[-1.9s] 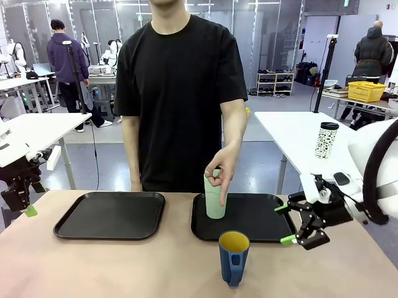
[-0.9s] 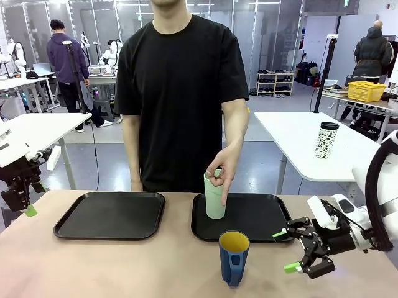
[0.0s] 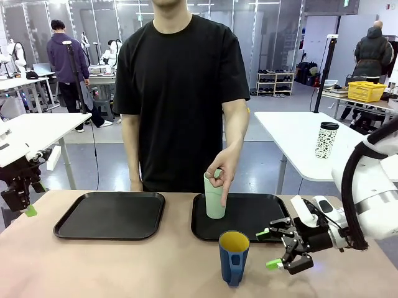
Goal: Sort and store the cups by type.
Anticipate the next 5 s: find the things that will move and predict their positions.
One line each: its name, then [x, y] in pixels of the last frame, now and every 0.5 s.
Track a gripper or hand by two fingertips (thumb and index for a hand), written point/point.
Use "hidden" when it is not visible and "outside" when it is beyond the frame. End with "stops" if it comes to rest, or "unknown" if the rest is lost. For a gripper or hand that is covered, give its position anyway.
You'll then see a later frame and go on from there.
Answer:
blue mug with yellow interior: [234, 257] [234, 257] [234, 257] [234, 257] [234, 257] [234, 257] [234, 257] [232, 255] [226, 240] [219, 219] [217, 222]
right gripper: [267, 266]/[256, 235] [260, 268]/[251, 237] [253, 271]/[245, 239] [247, 272]/[240, 240] [240, 272]/[234, 240] [234, 273]/[229, 241] [230, 271]/[226, 245] [227, 269]/[224, 249] [220, 254]/[218, 236] [210, 233]/[210, 216] [207, 236]/[208, 219]
hand on the right: [208, 176]/[223, 206] [209, 176]/[224, 206] [209, 176]/[224, 206] [209, 176]/[224, 206] [210, 177]/[225, 206] [211, 177]/[226, 207] [211, 177]/[226, 207] [219, 173]/[231, 197] [238, 170]/[241, 180] [231, 192]/[233, 204] [231, 195]/[234, 206]

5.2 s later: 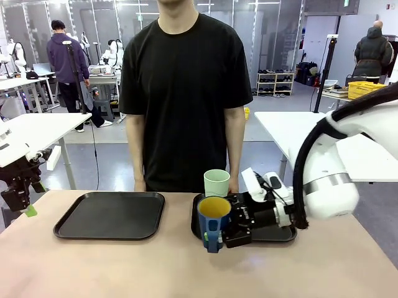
blue mug with yellow interior: [214, 223] [167, 214] [138, 205] [124, 201] [122, 196] [124, 208] stops
right gripper: [205, 237]/[206, 219] [163, 225]/[166, 209] [132, 215]/[139, 201] [115, 210]/[125, 196] [112, 202]/[124, 190] [114, 214]/[126, 202] [115, 213]/[127, 201] [116, 213]/[129, 201] [115, 213]/[129, 201] [116, 211]/[130, 199] [119, 212]/[134, 197]

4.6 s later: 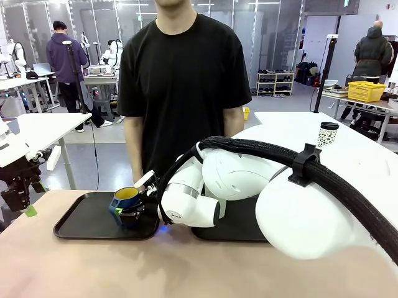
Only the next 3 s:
right gripper: [116, 211]/[130, 199] [120, 212]/[135, 197] [123, 213]/[140, 196] [130, 220]/[148, 201] [142, 231]/[161, 209] [148, 236]/[166, 212] [147, 236]/[166, 212]

